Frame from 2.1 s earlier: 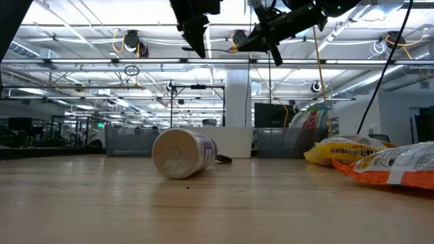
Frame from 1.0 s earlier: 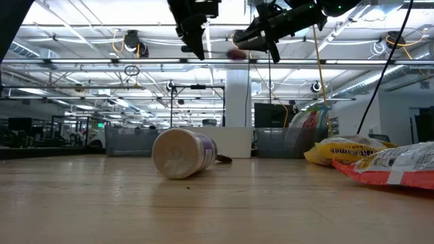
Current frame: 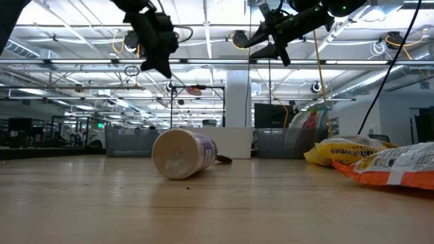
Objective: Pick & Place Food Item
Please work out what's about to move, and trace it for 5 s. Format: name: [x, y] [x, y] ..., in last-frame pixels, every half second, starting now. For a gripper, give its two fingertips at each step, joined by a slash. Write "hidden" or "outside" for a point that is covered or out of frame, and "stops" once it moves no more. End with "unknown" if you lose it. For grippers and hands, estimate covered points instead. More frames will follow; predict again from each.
metal spoon: [180, 82] [164, 95] [150, 108] [149, 123] [149, 133] hidden hidden hidden hidden hidden hidden
robot's left gripper: [172, 77]/[172, 77] [153, 90]/[153, 90] [141, 104]/[141, 104] [143, 123]/[143, 123] [143, 137]/[143, 137] [142, 140]/[142, 140] [140, 140]/[141, 140] [138, 141]/[142, 140] [150, 107]/[154, 105] [157, 3]/outside [143, 5]/outside
robot's right gripper: [244, 47]/[249, 56] [246, 56]/[251, 66] [245, 56]/[250, 65] [244, 54]/[249, 64] [244, 55]/[249, 64] [244, 55]/[249, 64] [244, 55]/[249, 64] [244, 55]/[249, 64] [244, 55]/[249, 65] [244, 55]/[249, 64] [241, 53]/[246, 62]

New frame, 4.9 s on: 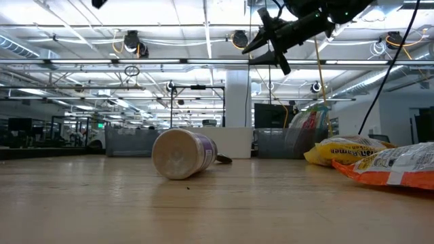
robot's left gripper: outside [165, 37]/[165, 28] [174, 31]/[174, 21] [174, 31]/[175, 23] [171, 16]/[171, 7] [171, 14]/[171, 5] [172, 12]/[171, 3] [175, 31]/[174, 22] [174, 38]/[174, 30] [173, 43]/[173, 35] [175, 39]/[175, 31]
robot's right gripper: [242, 52]/[247, 62] [225, 55]/[231, 65] [188, 56]/[193, 70] [191, 35]/[194, 50] [200, 25]/[202, 39] [201, 28]/[203, 41] [201, 27]/[203, 41] outside/[209, 10] [245, 13]/[249, 22] [281, 63]/[288, 70] [267, 49]/[274, 58]

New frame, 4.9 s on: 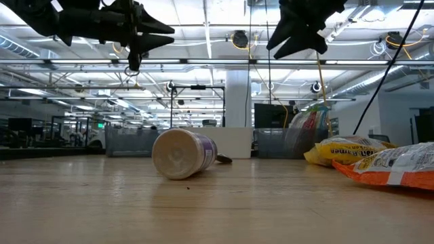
robot's left gripper: [175, 39]/[175, 31] [174, 42]/[174, 33] [174, 43]/[174, 34] [174, 39]/[174, 31] [174, 43]/[173, 35] [171, 55]/[171, 47] stops
robot's right gripper: [268, 50]/[274, 58] [268, 65]/[278, 77] [266, 35]/[266, 64] outside/[241, 14] outside/[298, 21] [421, 22]/outside outside outside outside outside outside

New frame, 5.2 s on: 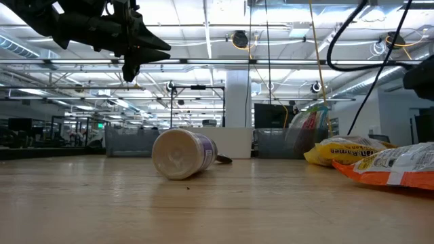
square spice jar: hidden hidden hidden [401, 135] [337, 79] [274, 31] [261, 20] [269, 15] [274, 18] stops
robot's left gripper: [170, 56]/[171, 48] [170, 56]/[170, 48] [170, 58]/[171, 50] [170, 58]/[171, 50] [173, 46]/[174, 38] [194, 25]/[194, 15] outside [265, 2]/outside [259, 29]/[261, 5] [262, 24]/outside [264, 27]/outside
robot's right gripper: outside outside outside outside [319, 83]/[337, 101] [255, 17]/[259, 37] [254, 5]/[253, 27] [256, 5]/[255, 27] [270, 3]/[268, 25] stops

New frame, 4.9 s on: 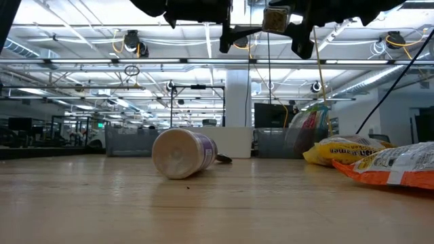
square spice jar: [275, 20] [271, 20] [270, 20] [270, 22] [270, 24] [271, 24] [237, 26] [200, 53] [199, 73] [210, 57] [220, 36]
robot's left gripper: [264, 27]/outside [276, 19]/outside [280, 28]/outside [280, 27]/outside [282, 21]/outside [281, 21]/[285, 1] [244, 20]/[249, 6] [209, 49]/[217, 41] [205, 72]/[214, 62] [212, 51]/[218, 37] [221, 28]/[226, 11]
robot's right gripper: [269, 6]/[267, 28] [264, 8]/[262, 30] [263, 7]/[261, 30] [263, 8]/[261, 30] [264, 8]/[261, 30] [263, 0]/[260, 38] [261, 12]/[260, 45] [260, 20]/[261, 52] [262, 39]/[268, 68] [252, 40]/[258, 66] [233, 23]/[235, 51]

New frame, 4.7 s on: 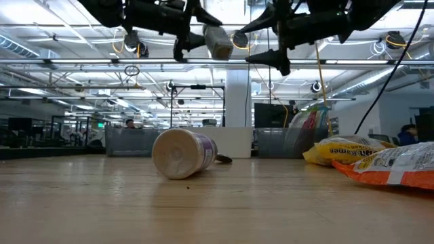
square spice jar: [218, 42] [221, 32] [224, 21] [227, 15] [227, 15] [227, 15] [228, 18] [229, 21] [231, 16] [232, 24] [222, 30]
robot's left gripper: [216, 38]/[222, 23] [223, 21]/[227, 3] [225, 15]/outside [226, 14]/outside [225, 19]/outside [226, 20]/outside [225, 25]/outside [220, 31]/[221, 3] [232, 27]/outside [231, 29]/[230, 0] [231, 28]/[229, 4]
robot's right gripper: [241, 33]/[245, 59] [232, 19]/[232, 48] [233, 9]/[230, 37] [233, 10]/[231, 28] [234, 8]/[231, 27] [235, 8]/[232, 28] [239, 8]/[234, 28] [242, 12]/[237, 32] [245, 8]/[239, 29] [246, 11]/[241, 32] [246, 13]/[241, 35]

